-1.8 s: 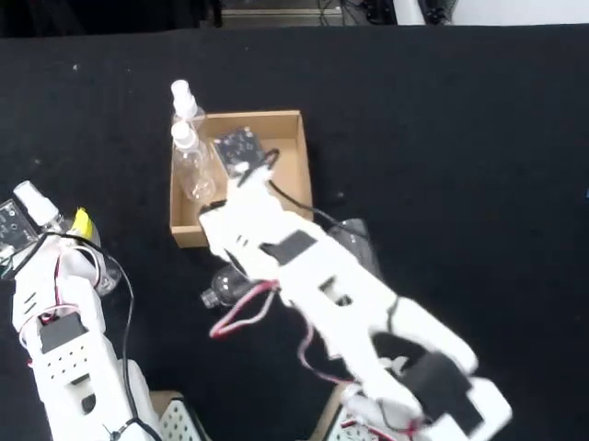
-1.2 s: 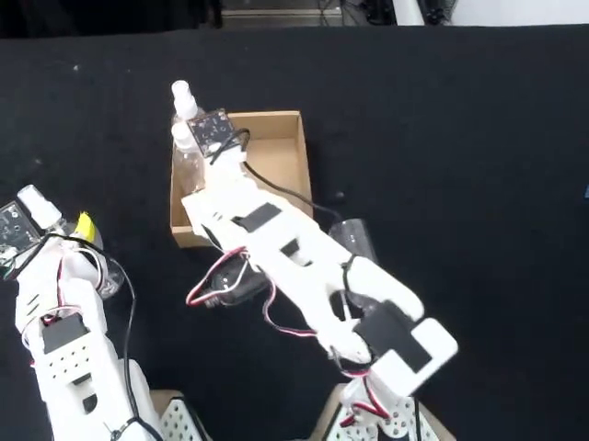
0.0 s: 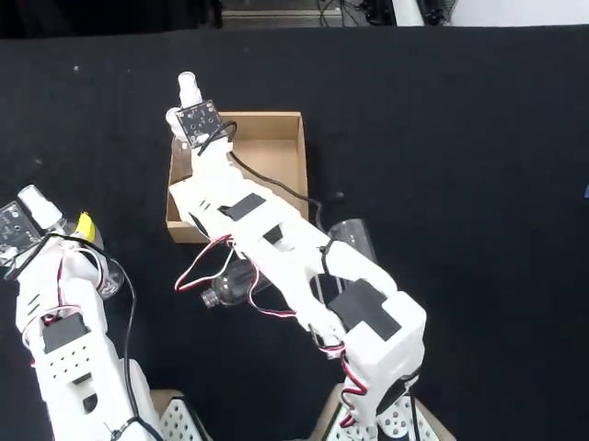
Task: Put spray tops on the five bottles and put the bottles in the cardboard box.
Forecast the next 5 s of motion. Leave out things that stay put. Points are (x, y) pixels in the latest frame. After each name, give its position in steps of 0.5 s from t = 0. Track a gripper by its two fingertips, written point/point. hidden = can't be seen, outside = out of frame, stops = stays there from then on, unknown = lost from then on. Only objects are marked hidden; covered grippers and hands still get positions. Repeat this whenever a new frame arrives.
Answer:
clear plastic bottle: (87, 258) (87, 258) (105, 247) (141, 208) (92, 197) (18, 208) hidden hidden hidden hidden (2, 215)
white spray top: (41, 209) (41, 209) (65, 196) (115, 154) (58, 146) hidden hidden hidden hidden hidden (22, 161)
left gripper: (51, 233)/(84, 213) (51, 233)/(84, 213) (68, 218)/(106, 202) (110, 177)/(155, 166) (53, 172)/(102, 151) (0, 195)/(11, 171) (0, 240)/(0, 213) (0, 255)/(0, 221) (0, 246)/(0, 211) (0, 237)/(0, 201) (0, 227)/(0, 192)
right gripper: (188, 185)/(204, 178) (190, 184)/(207, 176) (221, 165)/(238, 160) (309, 148)/(326, 146) (338, 168)/(354, 168) (342, 171)/(359, 172) stops

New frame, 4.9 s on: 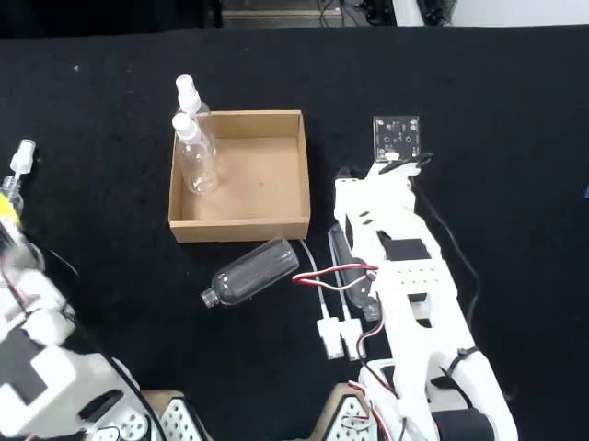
clear plastic bottle: (2, 215) (2, 217) (2, 219) (5, 216) (3, 224) (1, 234) (0, 236) (0, 232) hidden hidden hidden
white spray top: (22, 161) (22, 161) (22, 161) (26, 161) (30, 161) (30, 161) (29, 162) (27, 161) (22, 157) (17, 154) (12, 152)
left gripper: (0, 230)/(0, 193) (0, 216)/(2, 188) (0, 202)/(4, 184) (0, 198)/(30, 196) (0, 202)/(30, 206) (0, 215)/(25, 224) (0, 223)/(23, 234) (0, 218)/(23, 229) (0, 205)/(7, 223) (0, 198)/(0, 218) outside

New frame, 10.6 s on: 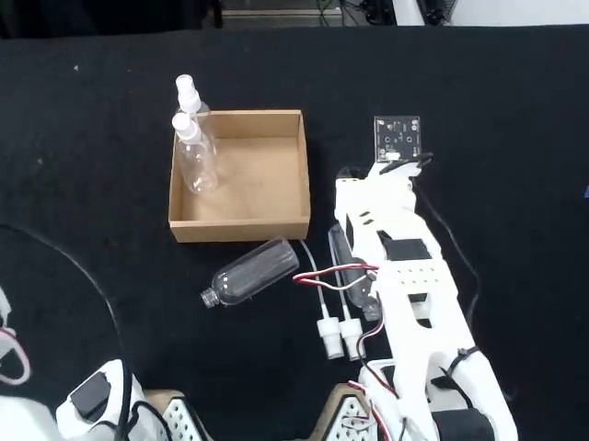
clear plastic bottle: hidden hidden (14, 215) (34, 181) (46, 195) (42, 200) (36, 207) (27, 218) (18, 229) (13, 236) (14, 238)
white spray top: hidden hidden hidden hidden (31, 152) (21, 152) (17, 152) hidden hidden hidden hidden
left gripper: outside outside (0, 196)/(6, 173) (3, 153)/(28, 132) (12, 169)/(61, 151) (8, 179)/(57, 162) (5, 187)/(48, 169) (3, 204)/(37, 182) (1, 220)/(26, 196) (0, 230)/(21, 203) (0, 232)/(24, 201)

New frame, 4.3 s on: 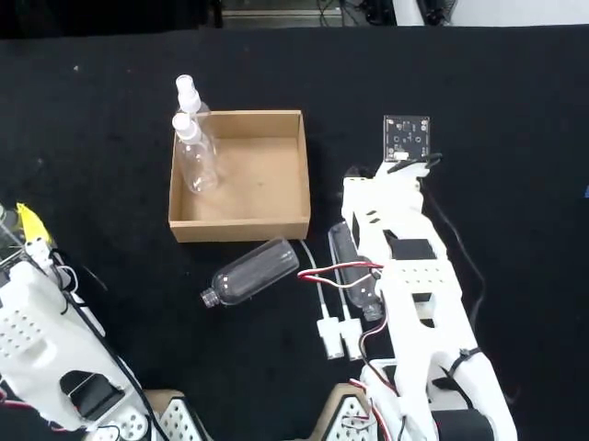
clear plastic bottle: (13, 235) (14, 237) (15, 239) (16, 240) (13, 239) (13, 238) (33, 228) (70, 203) (100, 189) (149, 190) (182, 189)
white spray top: hidden hidden hidden hidden hidden hidden hidden (49, 183) (71, 169) (123, 163) (159, 156)
left gripper: (0, 230)/(19, 204) (0, 231)/(23, 202) (0, 233)/(26, 200) (0, 233)/(28, 199) (0, 231)/(25, 195) (0, 232)/(16, 201) (10, 215)/(36, 191) (30, 181)/(80, 162) (59, 169)/(110, 150) (112, 163)/(165, 152) (149, 157)/(202, 150)

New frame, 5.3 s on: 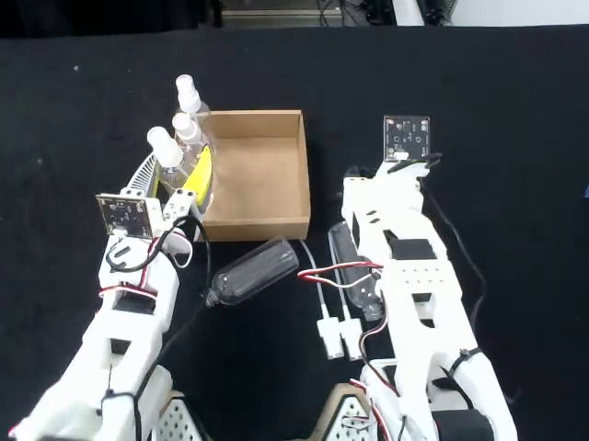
clear plastic bottle: (187, 186) (190, 188) (192, 187) (192, 188) (192, 193) (193, 197) (193, 198) stops
white spray top: (167, 151) (173, 155) (176, 154) (178, 155) (177, 159) (177, 163) (176, 163) (189, 165) stops
left gripper: (155, 152)/(207, 146) (162, 155)/(211, 152) (166, 157)/(213, 153) (168, 160)/(214, 156) (167, 163)/(214, 160) (165, 166)/(214, 164) (159, 166)/(218, 168) (165, 174)/(224, 177) (168, 174)/(226, 177) (163, 179)/(225, 181) (164, 222)/(225, 219)

